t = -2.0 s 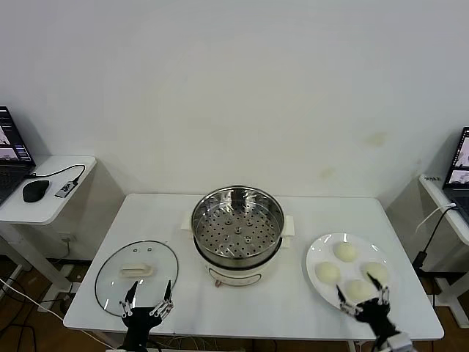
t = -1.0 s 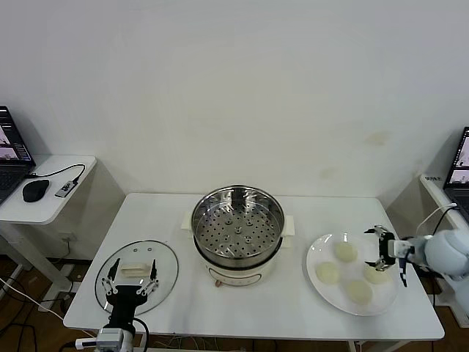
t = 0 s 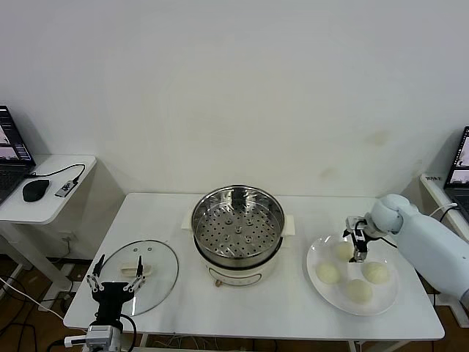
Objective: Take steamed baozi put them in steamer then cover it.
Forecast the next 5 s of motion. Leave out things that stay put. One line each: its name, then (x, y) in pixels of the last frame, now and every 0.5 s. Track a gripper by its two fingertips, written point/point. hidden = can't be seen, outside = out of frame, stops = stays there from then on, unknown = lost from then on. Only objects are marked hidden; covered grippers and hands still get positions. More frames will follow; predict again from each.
white baozi: (346, 252) (345, 251) (344, 247) (333, 222) (291, 186) (249, 191) (237, 204) (236, 208) stops
robot's left gripper: (105, 257)/(141, 259) (105, 256)/(141, 258) (105, 254)/(141, 256) (115, 259)/(149, 259) (120, 264)/(153, 262) (119, 263)/(152, 261) (117, 262)/(150, 260) (116, 261)/(149, 260) (114, 258)/(148, 258) (113, 256)/(148, 256) (110, 257)/(146, 257)
robot's right gripper: (347, 241)/(351, 264) (345, 243)/(349, 264) (348, 241)/(351, 258) (337, 203)/(342, 222) (282, 173)/(290, 191) (237, 189)/(251, 204) (230, 204)/(247, 214) (227, 206)/(250, 215) (245, 185)/(266, 203) (307, 193)/(320, 220) (338, 234)/(348, 262)

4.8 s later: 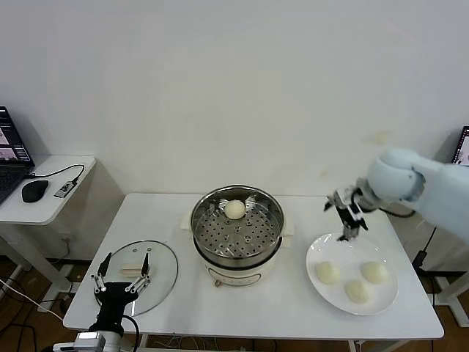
white baozi: (328, 273) (328, 273) (328, 273) (327, 272) (329, 260) (319, 228) (277, 204) (232, 215) (214, 230) stops
robot's right gripper: (332, 219)/(342, 248) (342, 250)/(351, 278) (334, 260)/(342, 286) (326, 263)/(333, 288) (329, 260)/(334, 279) (325, 213)/(329, 233) (270, 192)/(274, 213) (229, 211)/(231, 231) (215, 222)/(217, 242) (229, 203)/(234, 229) (296, 204)/(308, 231)

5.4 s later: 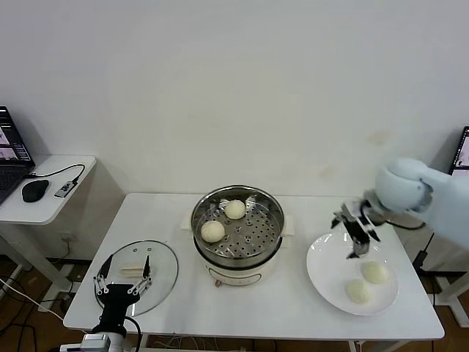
white baozi: (358, 291) (358, 291) (358, 291) (358, 286) (357, 275) (347, 260) (299, 231) (256, 209) (240, 232) (240, 243) (242, 246)
robot's right gripper: (338, 234)/(351, 263) (364, 271)/(377, 300) (361, 275)/(373, 304) (358, 279)/(369, 306) (358, 279)/(366, 299) (355, 246)/(360, 266) (309, 190)/(316, 211) (249, 203)/(263, 221) (232, 228)/(252, 239) (234, 240)/(255, 247) (232, 242)/(258, 250)

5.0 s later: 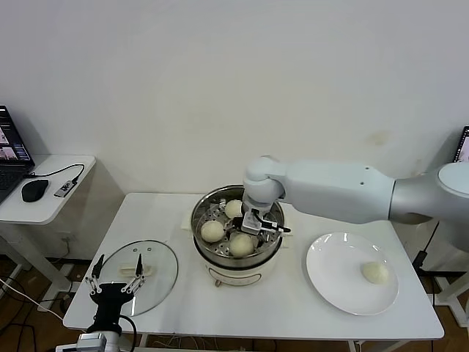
white baozi: (375, 273) (375, 273) (375, 273) (375, 273) (375, 273) (375, 273) (374, 272) (374, 268) (357, 238) (313, 211) (267, 201)
robot's left gripper: (104, 257)/(141, 257) (103, 255)/(140, 255) (109, 253)/(146, 254) stops
robot's right gripper: (232, 242)/(258, 250) (246, 210)/(271, 226) (309, 197)/(323, 223) (356, 226)/(364, 254) (375, 246)/(382, 273) (381, 259)/(386, 286) (379, 261)/(384, 287) (377, 264)/(380, 283) (367, 237)/(369, 256) (319, 192)/(320, 213) (271, 193)/(271, 213)

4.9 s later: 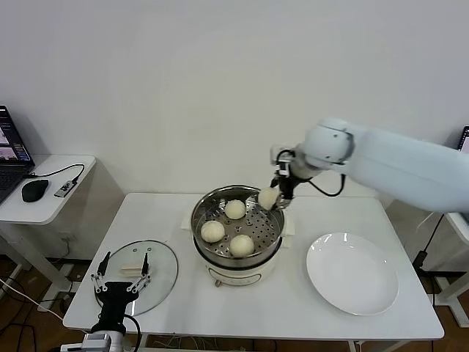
white baozi: (269, 198) (258, 214) (259, 220) stops
robot's left gripper: (110, 254)/(147, 256) (110, 253)/(146, 255) (110, 254)/(146, 256) (110, 254)/(147, 255) (110, 254)/(146, 256) (112, 257)/(148, 260) (105, 264)/(139, 272) (97, 269)/(116, 286) (111, 263)/(118, 282) (128, 261)/(132, 279) (131, 252)/(134, 270)
robot's right gripper: (277, 190)/(278, 211) (263, 206)/(263, 226) (263, 216)/(263, 235) (265, 211)/(264, 235) (268, 201)/(266, 228) (278, 189)/(266, 216) (326, 182)/(300, 201) (407, 211)/(371, 217) (437, 237)/(398, 236) (447, 251)/(407, 249) (447, 258)/(407, 255)

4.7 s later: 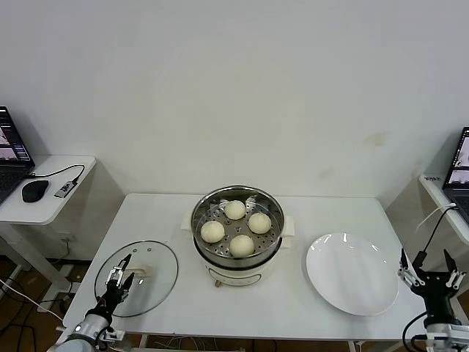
glass lid with cream handle: (136, 278) (136, 278) (136, 277) (127, 264) (118, 250) (119, 238) (158, 229) (197, 220) (229, 214) (233, 217) (237, 221)
robot's left gripper: (131, 258)/(134, 276) (131, 248)/(134, 267) (134, 246)/(137, 260) (132, 253)/(133, 256) (115, 243)/(116, 245) (105, 214)/(106, 216) (147, 188)/(148, 190) (198, 183)/(198, 184) (228, 186)/(228, 188) (237, 191)/(237, 192) (238, 195)/(238, 197)
robot's right gripper: (449, 254)/(409, 251) (446, 259)/(406, 256) (441, 261)/(401, 259) (436, 260)/(397, 258) (430, 258)/(391, 257) (417, 259)/(380, 260) (404, 259)/(368, 259) (396, 258)/(361, 259) (395, 259)/(359, 260) stops

